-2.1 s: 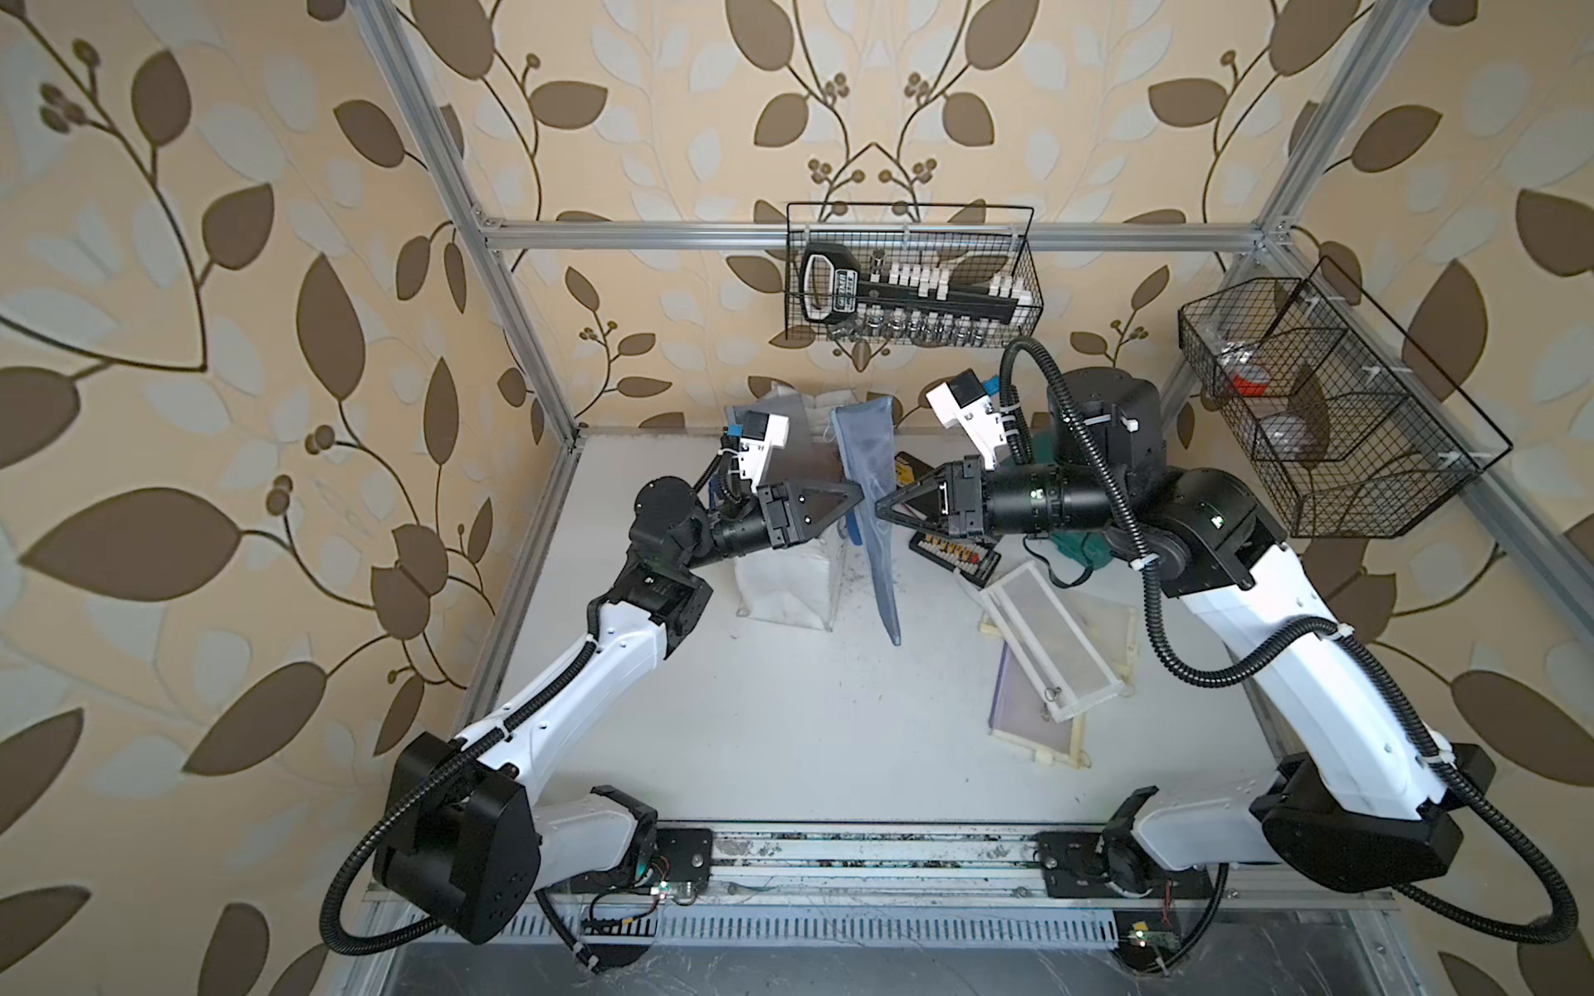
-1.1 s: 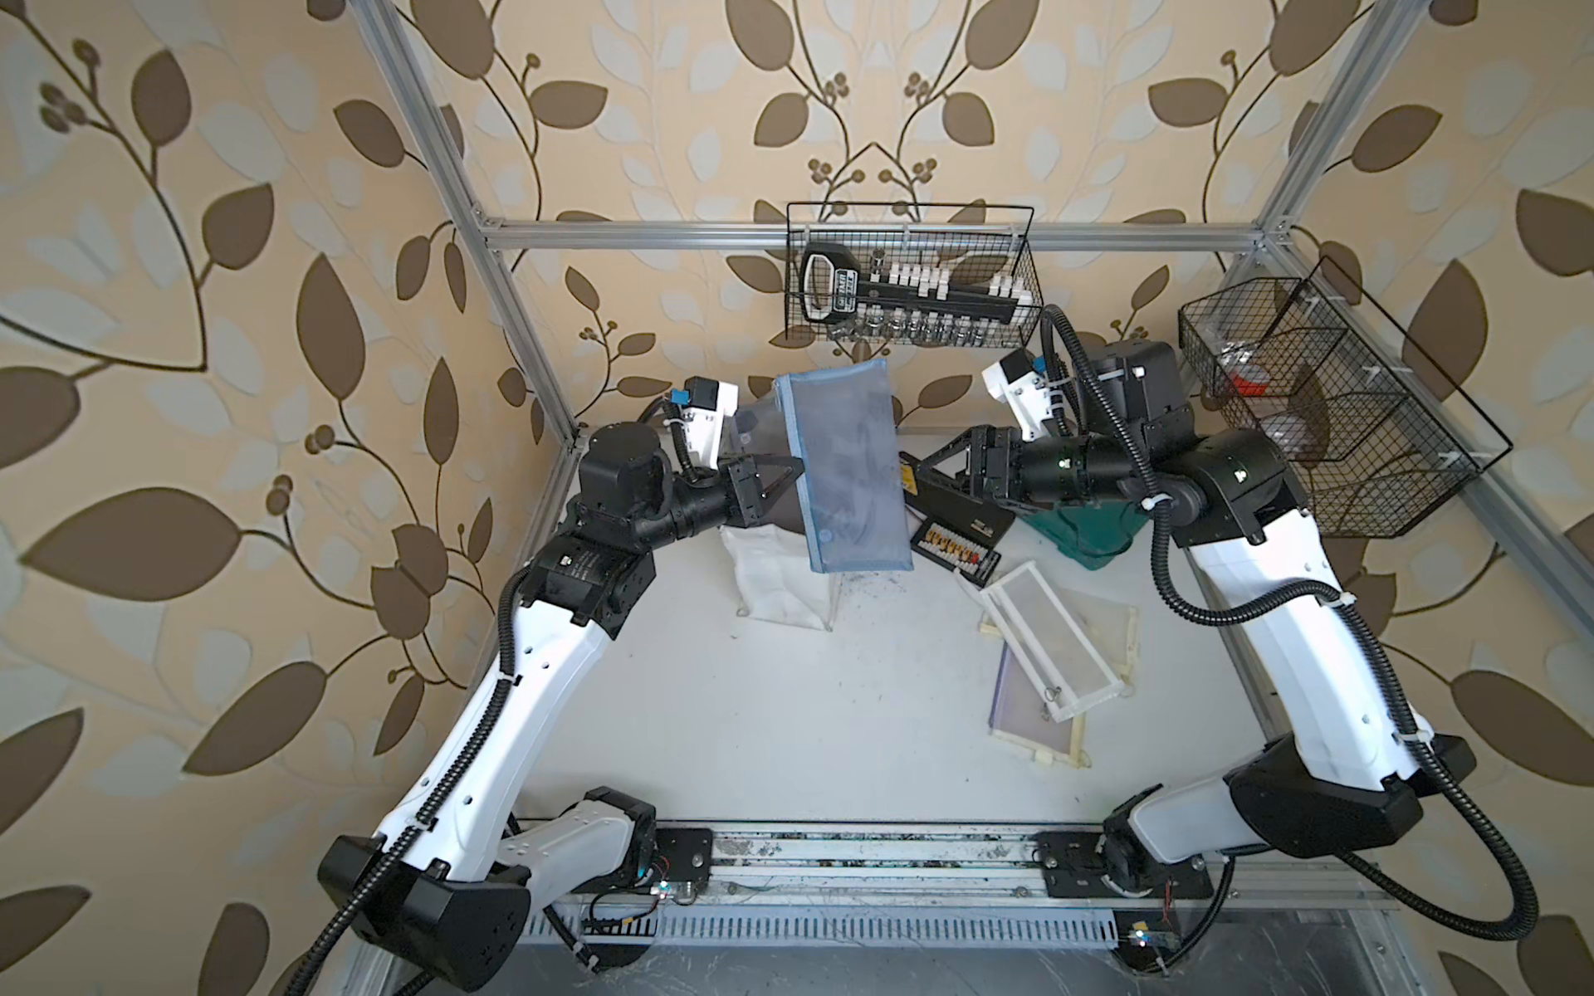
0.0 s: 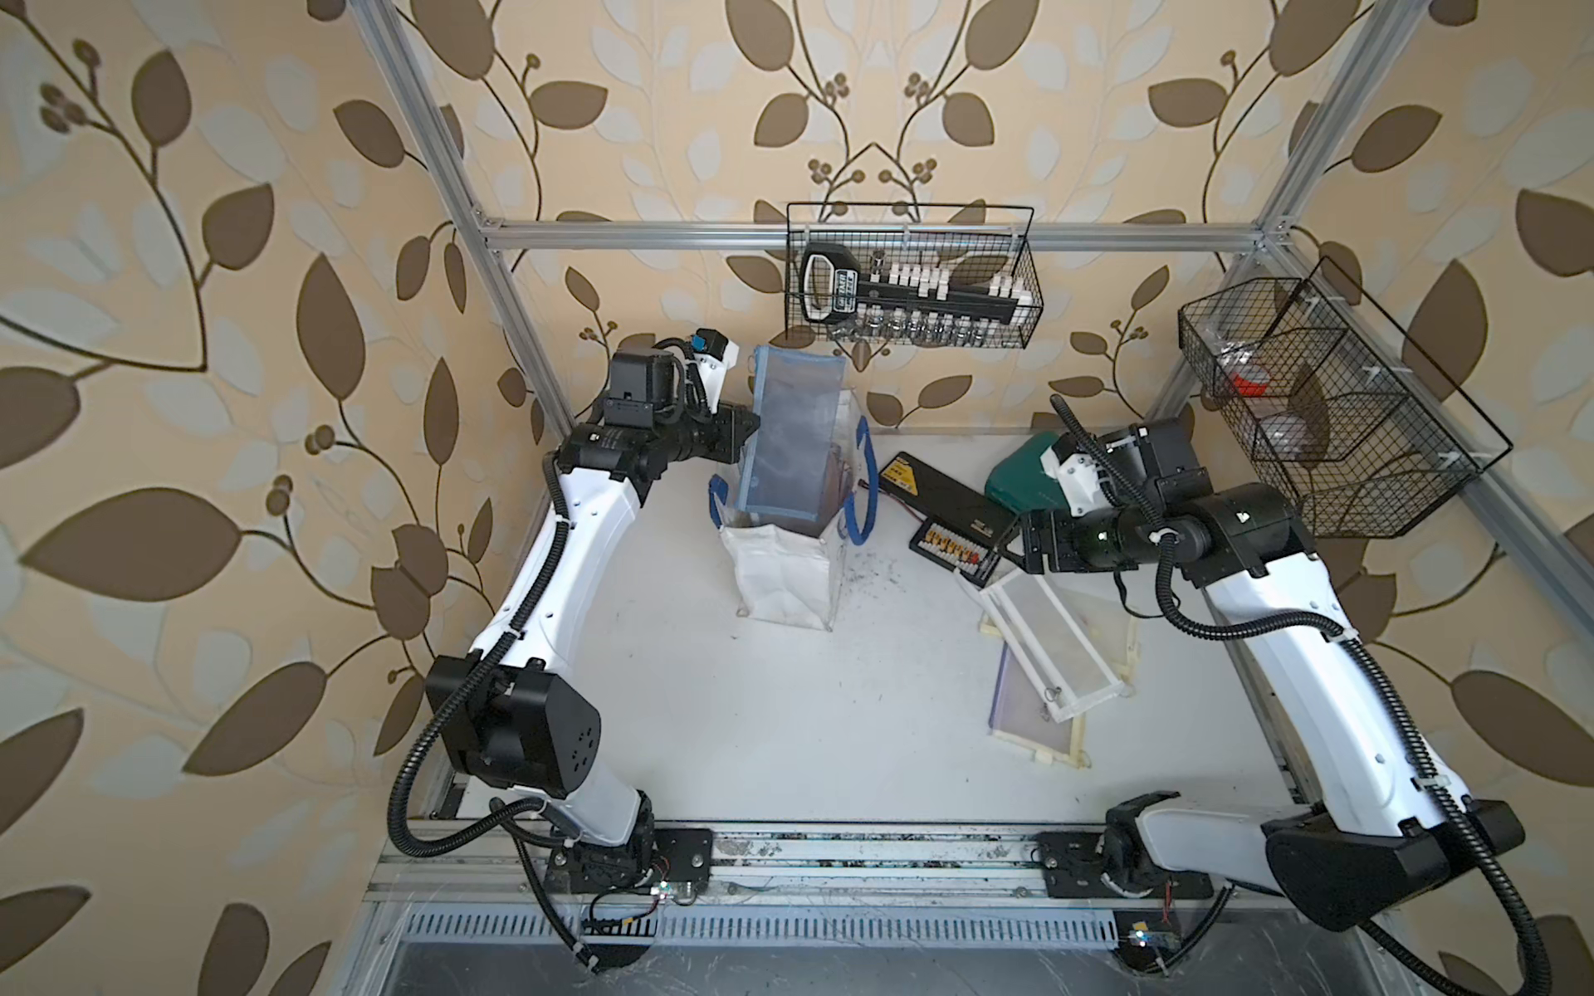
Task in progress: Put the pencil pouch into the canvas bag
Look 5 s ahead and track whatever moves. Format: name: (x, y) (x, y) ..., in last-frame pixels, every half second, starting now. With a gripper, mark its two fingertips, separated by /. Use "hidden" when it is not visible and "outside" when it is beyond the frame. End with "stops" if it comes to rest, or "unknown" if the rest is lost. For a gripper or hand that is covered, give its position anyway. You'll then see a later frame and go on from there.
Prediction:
white mesh pouch: (1051, 640) (1051, 640) (1051, 640) (1050, 638) (1044, 628) (1039, 618) (1003, 559) (939, 538) (885, 500) (832, 452) (815, 443)
robot's left gripper: (757, 421)/(758, 421) (762, 461)/(763, 461) (727, 462)/(771, 466) (766, 502)/(813, 506) (773, 518)/(817, 517) (777, 525)/(816, 521) (839, 557)/(886, 550) (900, 550)/(924, 544) (882, 526)/(883, 526) (784, 432)/(786, 433) (791, 438)/(792, 438)
robot's right gripper: (1000, 548)/(1054, 547) (1010, 563)/(1065, 567) (1038, 572)/(1089, 588) (1032, 597)/(1077, 615) (1031, 621)/(1063, 631) (1045, 599)/(1047, 600) (1016, 541)/(1018, 542) (949, 521)/(950, 522) (945, 516)/(970, 526) (995, 554)/(1043, 557) (1011, 602)/(1064, 599)

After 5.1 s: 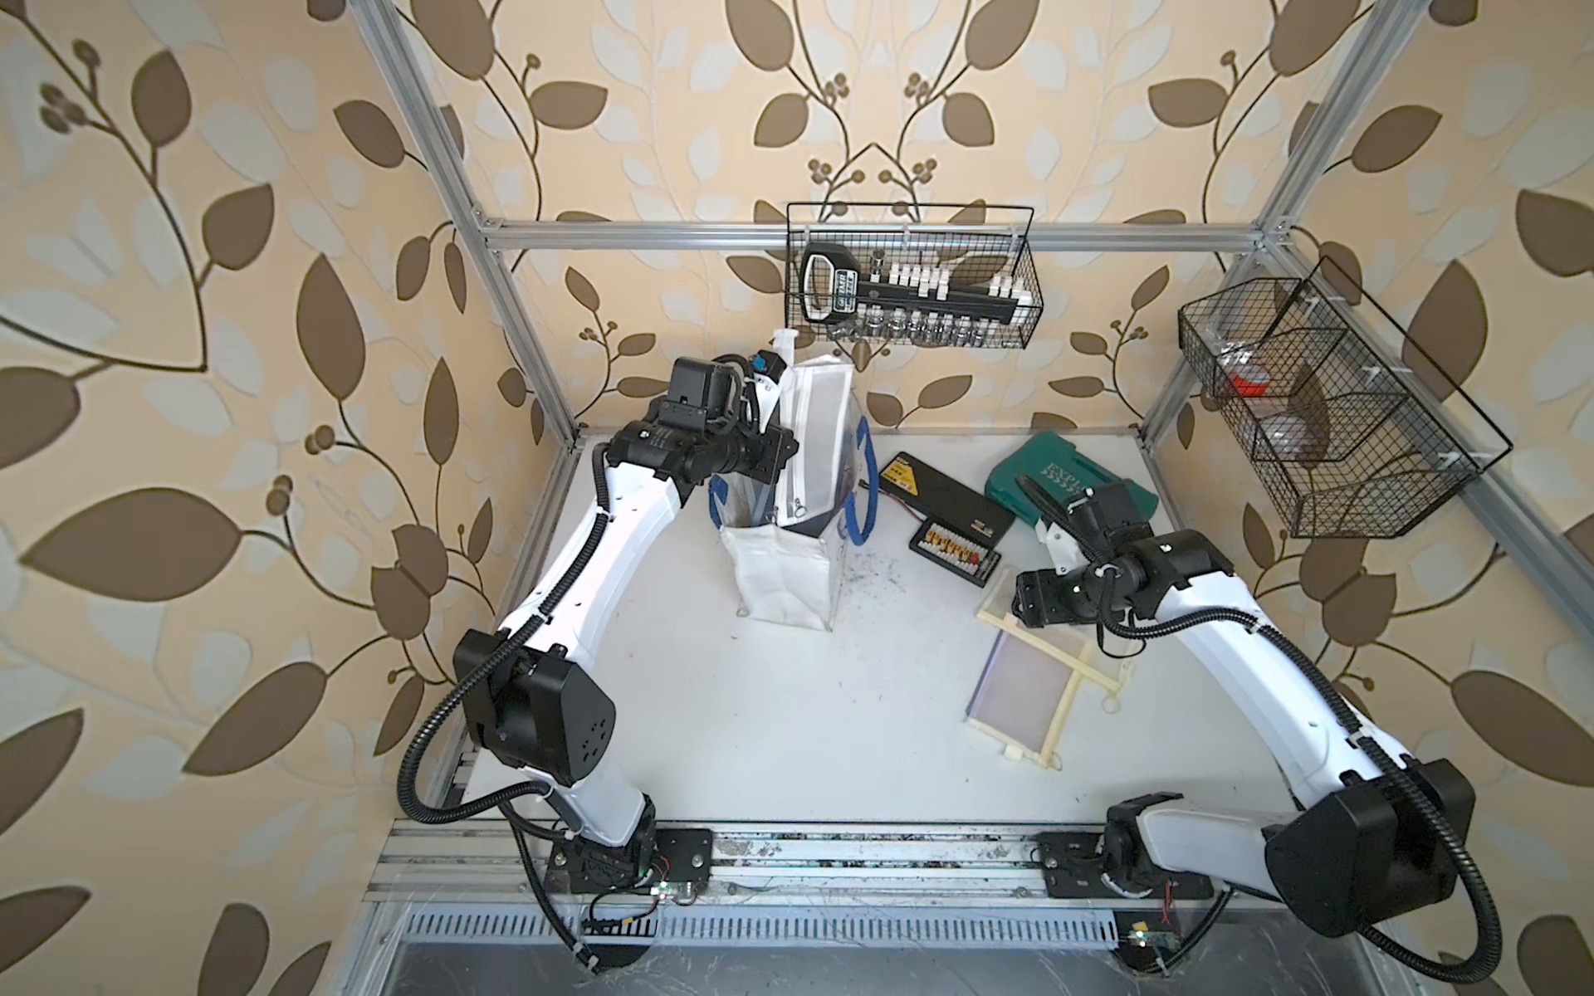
white mesh pouch: (812, 441) (811, 454) (796, 455) (782, 456) (788, 461) stops
cream mesh pouch: (1056, 627) (1056, 627) (1056, 627) (1056, 627) (1056, 627) (1056, 627) (1056, 627) (1056, 628) (1057, 632) (1051, 631) (1002, 576)
robot's left gripper: (796, 447)/(797, 447) (797, 466)/(800, 467) (750, 460)/(797, 469) (739, 440)/(785, 441) (782, 470)/(815, 471) (783, 493)/(817, 497) (769, 473)/(823, 478) (766, 502)/(820, 499) (765, 506)/(817, 499) (765, 511)/(817, 505) (792, 530)/(838, 532)
robot's right gripper: (1014, 609)/(1067, 606) (1018, 627)/(1069, 624) (1013, 629)/(1059, 626) (1015, 634)/(1052, 632) (1030, 637)/(1041, 637) (1031, 631)/(1033, 631) (1028, 613)/(1048, 613) (978, 626)/(1021, 612) (994, 618)/(1007, 613) (1005, 600)/(1006, 599) (980, 543)/(982, 543)

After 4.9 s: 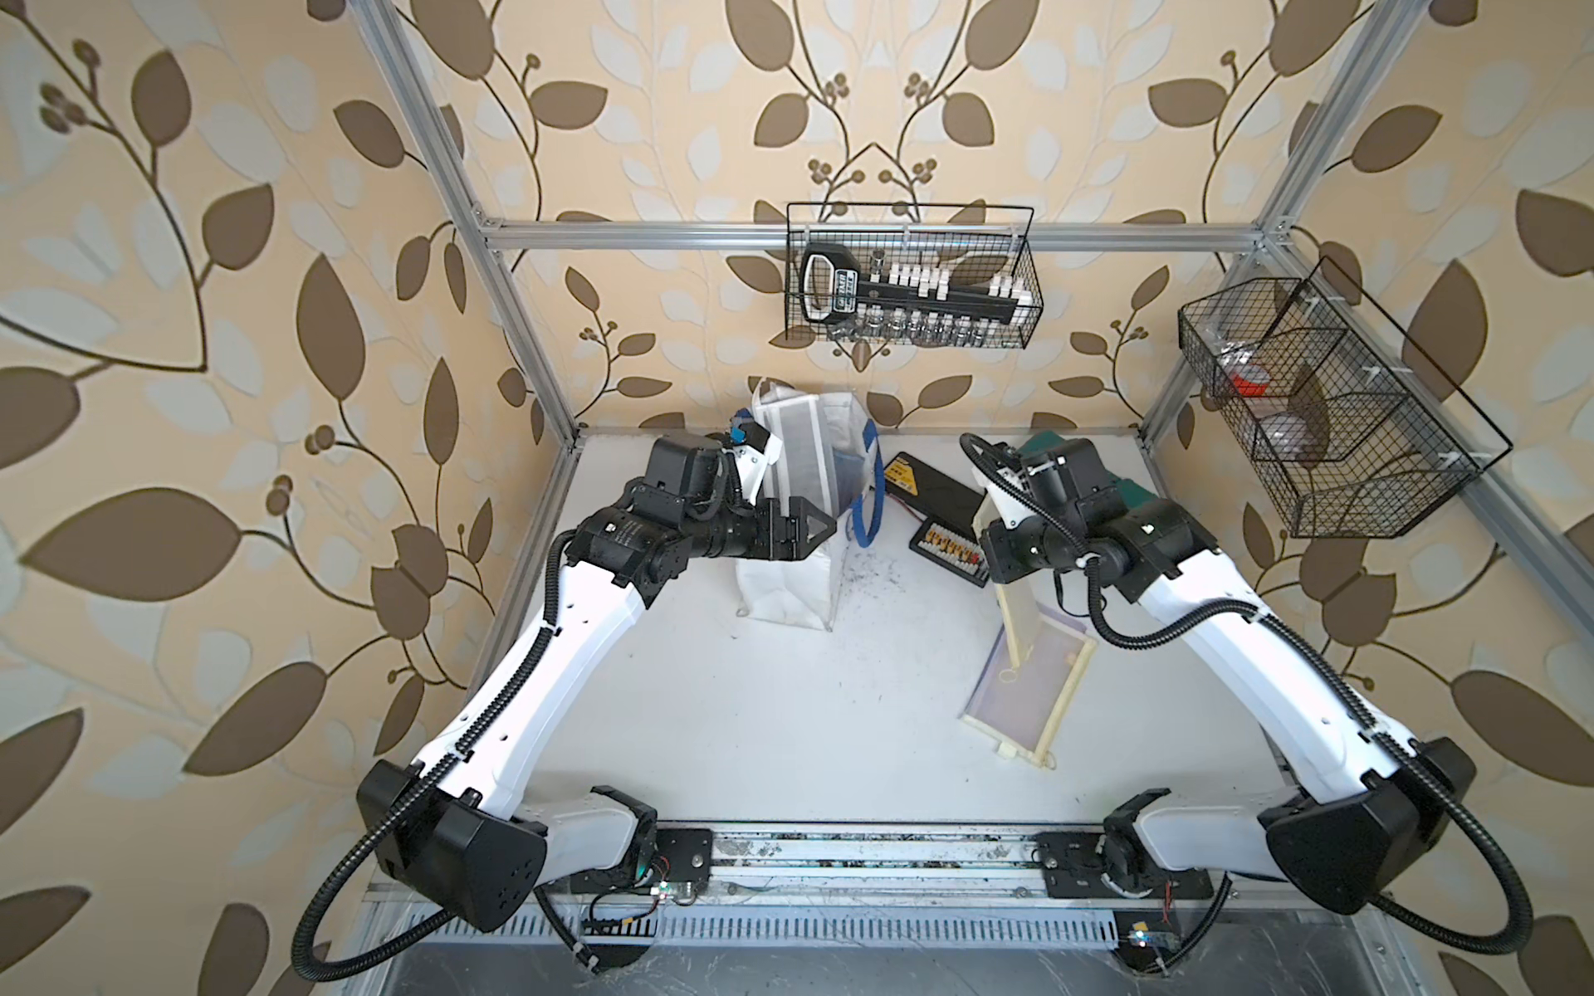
cream mesh pouch: (1009, 580) (962, 552) (928, 539) (913, 535) (916, 533) (918, 534) (871, 510) (813, 469) (799, 451) (796, 459) (795, 471)
robot's left gripper: (787, 525)/(835, 527) (810, 535)/(850, 539) (831, 520)/(863, 524) (864, 490)/(887, 498) (902, 481)/(909, 491) (903, 495)/(903, 495) (848, 492)/(849, 493) (790, 422)/(791, 422) (776, 413)/(777, 413) (781, 466)/(782, 466) (759, 475)/(789, 474)
robot's right gripper: (981, 543)/(983, 543) (958, 516)/(959, 515) (939, 508)/(939, 506) (936, 512)/(936, 510) (942, 504)/(942, 502) (942, 503)/(942, 501) (944, 484)/(964, 460) (1001, 477)/(1056, 474) (1024, 529)/(1080, 531) (1035, 546)/(1091, 554) (1053, 551)/(1113, 567)

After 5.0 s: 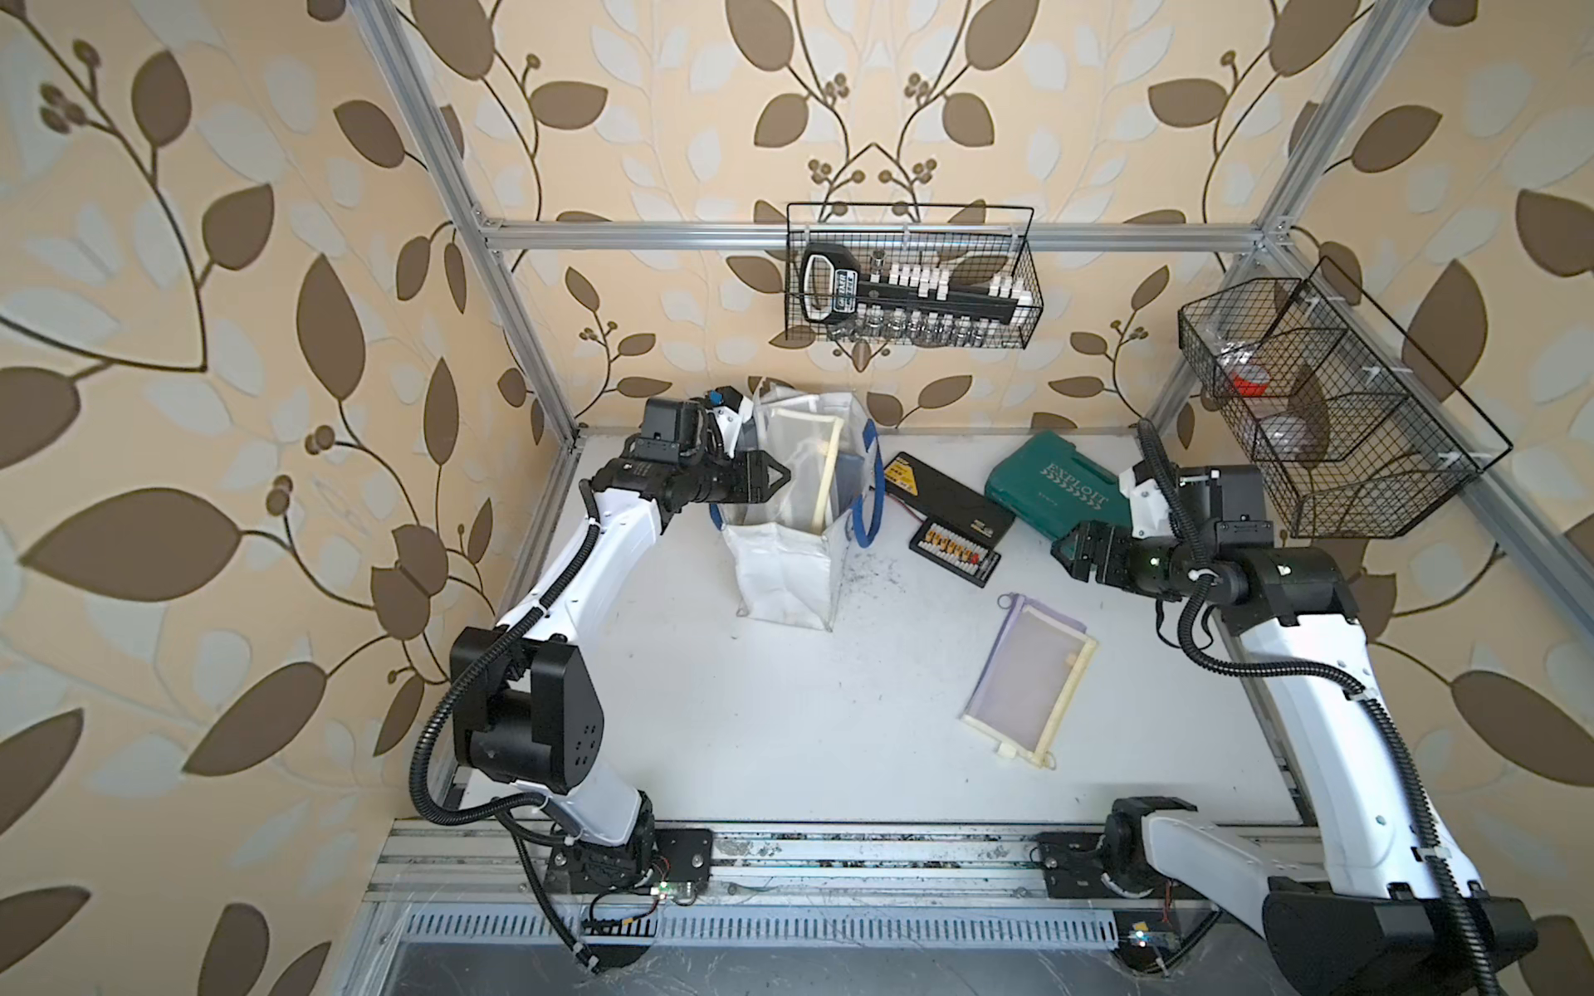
yellow-edged mesh pouch: (1029, 685) (1029, 685) (1028, 685) (1024, 682) (1011, 675) (992, 676) (981, 677) (981, 677) (961, 680) stops
purple mesh pouch: (1024, 675) (1024, 675) (1023, 675) (1019, 673) (1006, 667) (986, 668) (974, 670) (974, 670) (954, 670) stops
robot's left gripper: (763, 475)/(789, 474) (757, 475)/(817, 485) (869, 593)/(932, 623) (897, 653)/(959, 675) (893, 668)/(955, 686) (871, 685)/(933, 701) (853, 681)/(914, 691) (884, 684)/(931, 685) (910, 691)/(936, 690) (927, 695)/(928, 695) (922, 689)/(923, 689)
robot's right gripper: (1054, 548)/(1111, 563) (1049, 607)/(1103, 642) (1043, 654)/(1085, 703) (1036, 635)/(1072, 679) (1025, 619)/(1058, 659) (993, 622)/(1028, 657) (989, 637)/(1032, 671) (985, 645)/(1022, 673) (981, 662)/(998, 673) (983, 671)/(996, 680) (977, 657)/(1016, 680)

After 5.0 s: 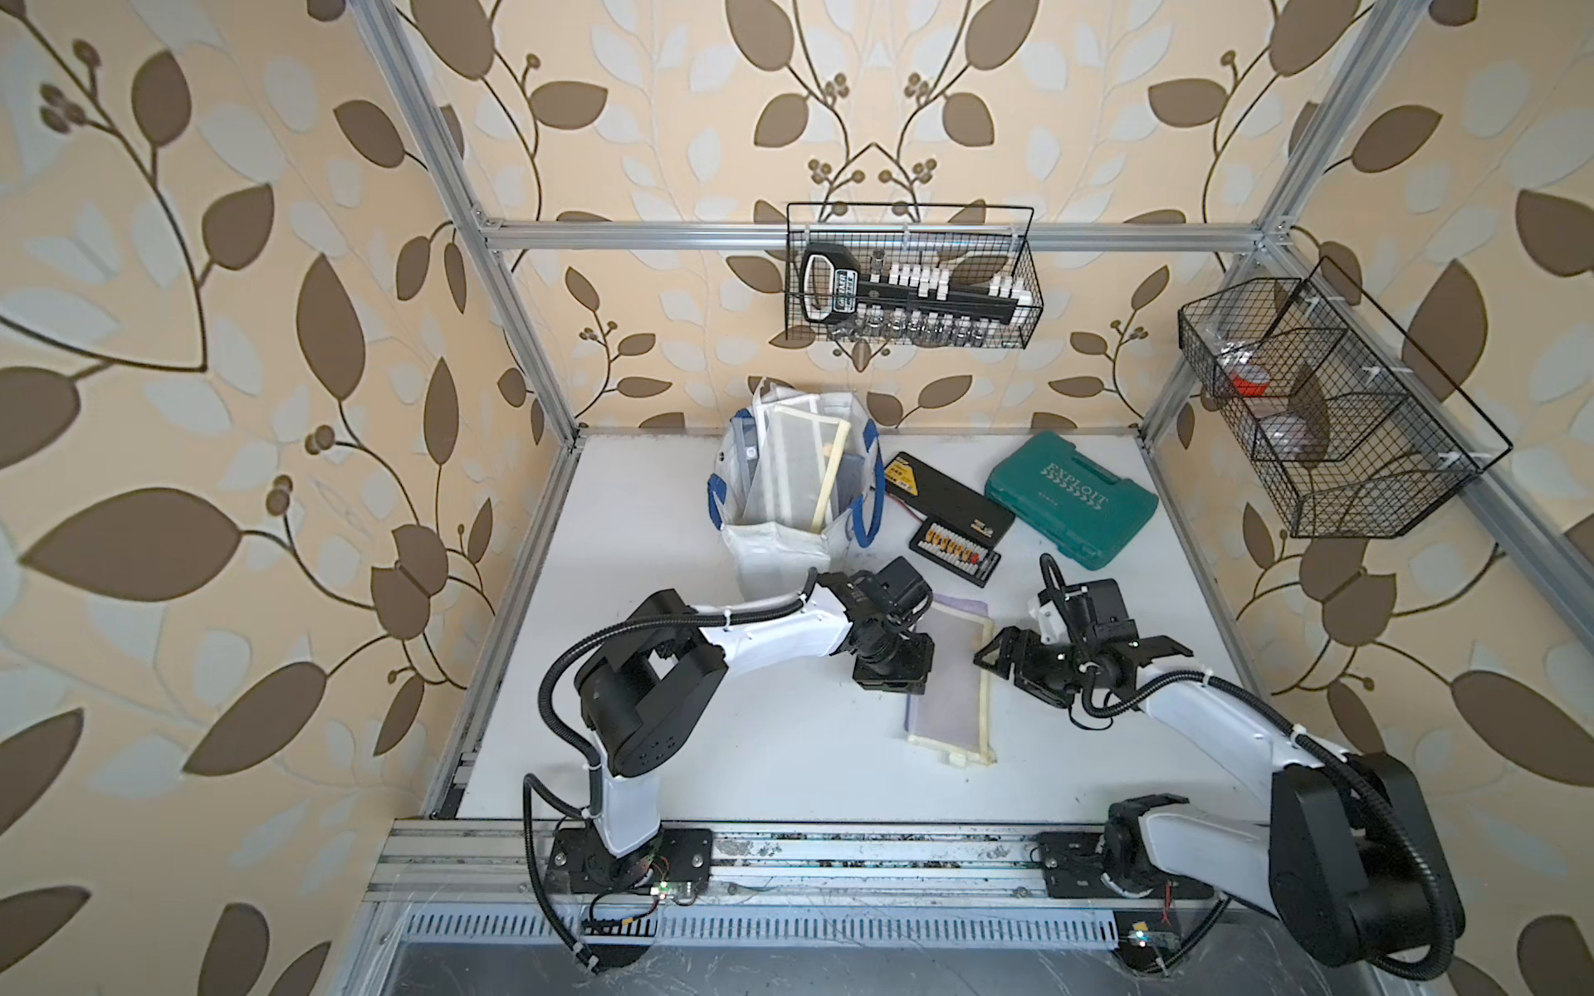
yellow-edged mesh pouch: (951, 682) (941, 626) (907, 497) (809, 417) (803, 449) (805, 461) stops
robot's left gripper: (922, 691)/(924, 691) (928, 658)/(929, 658) (867, 489)/(869, 489) (785, 424)/(786, 424) (787, 482)/(788, 483) (754, 479)/(779, 481) (717, 458)/(785, 470) (831, 581)/(896, 615) (866, 679)/(919, 694) (871, 685)/(920, 694) (901, 694)/(942, 700)
robot's right gripper: (976, 659)/(1013, 681) (986, 611)/(1033, 636) (989, 612)/(1038, 638) (983, 592)/(1034, 614) (985, 595)/(1037, 617) (987, 589)/(1040, 610) (990, 589)/(1043, 610) (981, 627)/(1031, 651) (965, 646)/(1007, 671) (959, 647)/(996, 671) (952, 652)/(985, 676)

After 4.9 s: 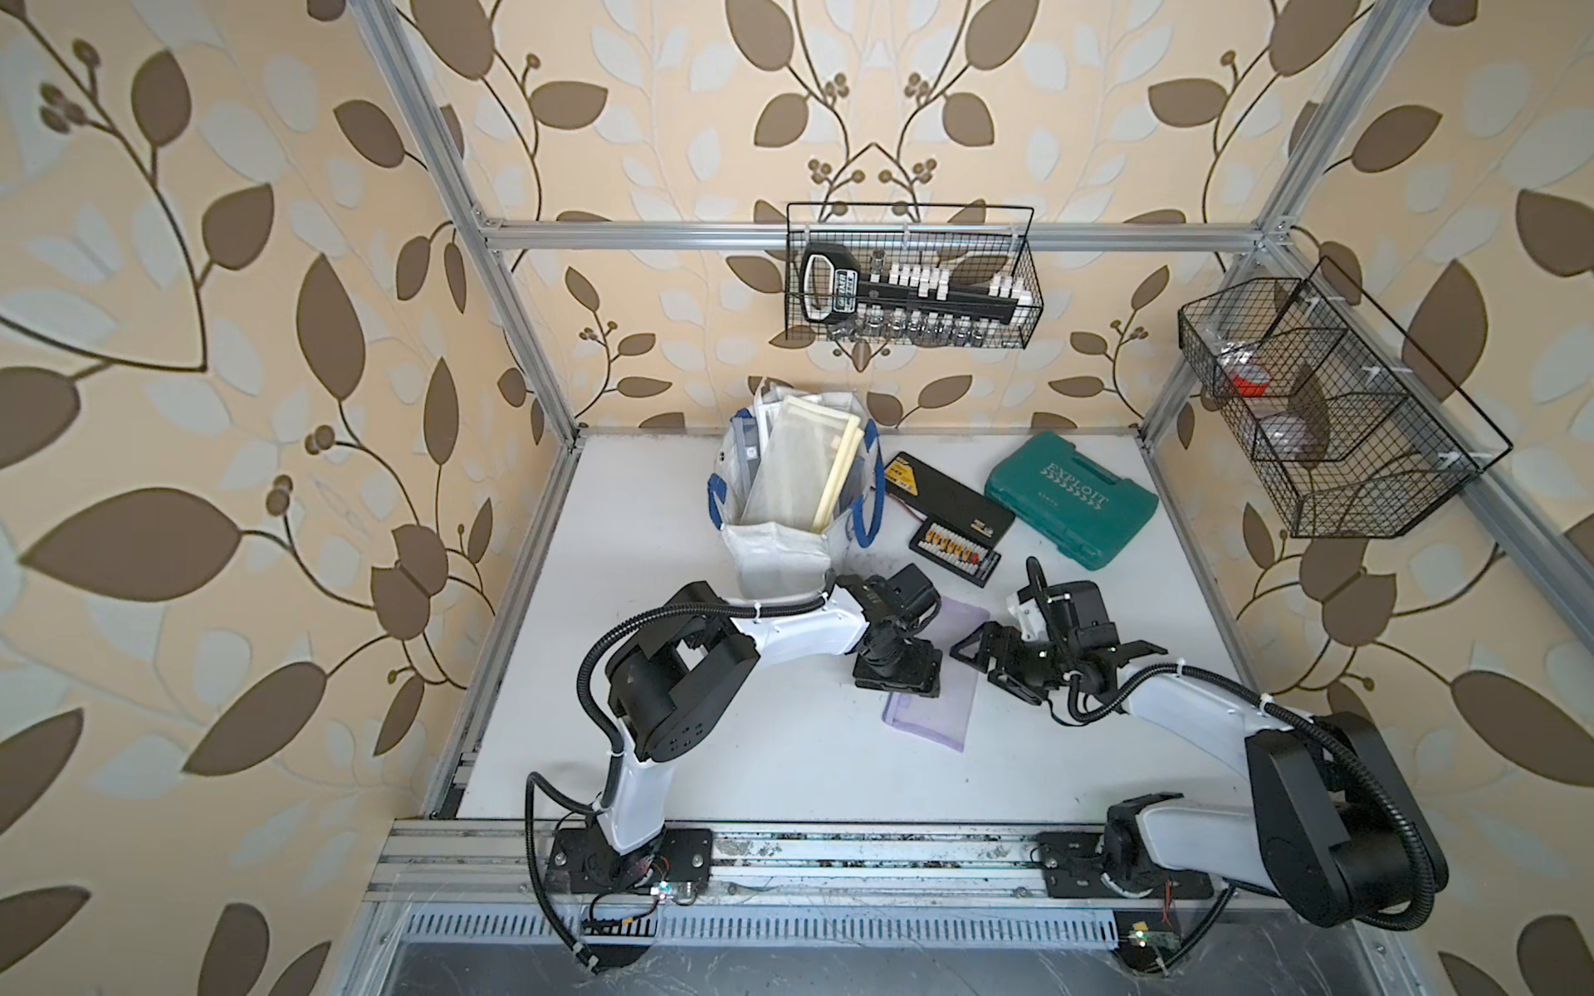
purple mesh pouch: (936, 670) (956, 670) (959, 670) (977, 630) (974, 602) (967, 533) (878, 433) (848, 424) (822, 422) (800, 432) (783, 454)
robot's left gripper: (894, 689)/(938, 695) (920, 708)/(937, 709) (928, 711)/(929, 712) (947, 660)/(948, 660) (943, 632)/(944, 633) (932, 576)/(933, 576) (850, 477)/(852, 477) (800, 441)/(801, 441) (777, 453)/(778, 453) (778, 489)/(780, 490) (765, 502)/(766, 503)
robot's right gripper: (953, 652)/(987, 677) (953, 653)/(982, 675) (954, 652)/(980, 672) (978, 596)/(1018, 616) (1007, 554)/(1051, 573) (1021, 536)/(1065, 558) (1023, 535)/(1068, 557) (1026, 533)/(1071, 553) (1027, 544)/(1074, 566) (1026, 539)/(1072, 561) (1013, 535)/(1058, 555)

